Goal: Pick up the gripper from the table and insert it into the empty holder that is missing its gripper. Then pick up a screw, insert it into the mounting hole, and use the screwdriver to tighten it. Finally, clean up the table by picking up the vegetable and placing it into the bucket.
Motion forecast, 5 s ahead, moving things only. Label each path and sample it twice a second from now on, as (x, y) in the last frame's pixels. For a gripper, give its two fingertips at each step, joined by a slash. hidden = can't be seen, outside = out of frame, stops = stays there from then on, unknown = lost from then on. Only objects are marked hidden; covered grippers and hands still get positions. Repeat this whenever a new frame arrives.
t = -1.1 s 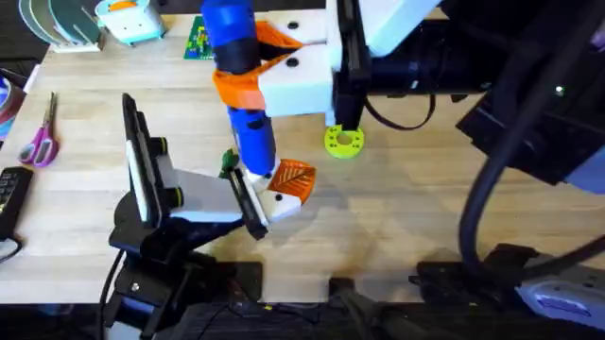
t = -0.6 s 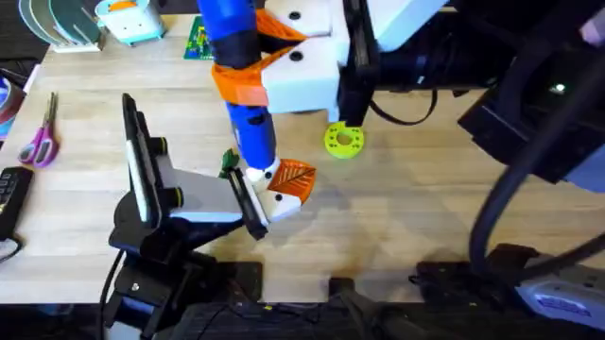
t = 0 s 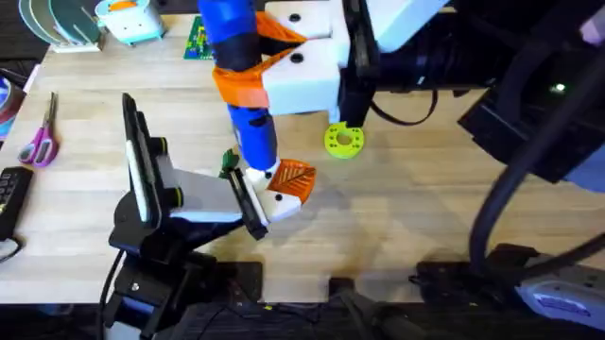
blue electric screwdriver: (241, 76) (243, 75) (245, 80) (266, 53) (326, 38) (416, 62) hidden hidden hidden (417, 82) (417, 82)
left gripper: (315, 167)/(316, 170) (315, 167)/(316, 170) (315, 167)/(316, 170) (315, 167)/(316, 170) (315, 167)/(316, 170) (315, 167)/(316, 170) (315, 167)/(316, 170) (315, 167)/(316, 170) (298, 149)/(316, 167) (278, 127)/(316, 163) (210, 123)/(264, 129)
right gripper: (213, 71)/(221, 34) (215, 68)/(222, 32) (216, 75)/(224, 40) (241, 41)/(248, 15) (307, 35)/(313, 10) (406, 73)/(414, 54) (408, 91)/(412, 72) (408, 95)/(411, 70) (403, 92)/(413, 63) (398, 87)/(415, 54) (389, 87)/(408, 54)

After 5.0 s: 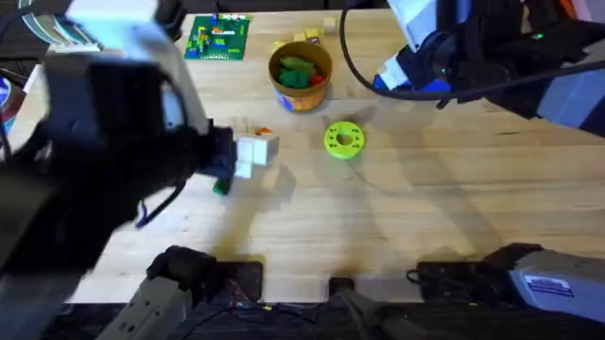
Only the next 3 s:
green toy vegetable: (226, 172) (226, 172) (232, 121) (238, 70) (261, 51) (296, 53) (303, 56)
left gripper: (210, 123)/(264, 129) (201, 154)/(249, 161) (215, 109)/(247, 113) (228, 63)/(246, 66) (252, 45)/(266, 48) (284, 45)/(299, 50) (280, 33)/(318, 36)
right gripper: (389, 87)/(408, 54) (399, 83)/(417, 50) (407, 57)/(419, 36) (415, 31)/(422, 23) (419, 21)/(423, 17) (419, 21)/(423, 17) (415, 45)/(419, 41)

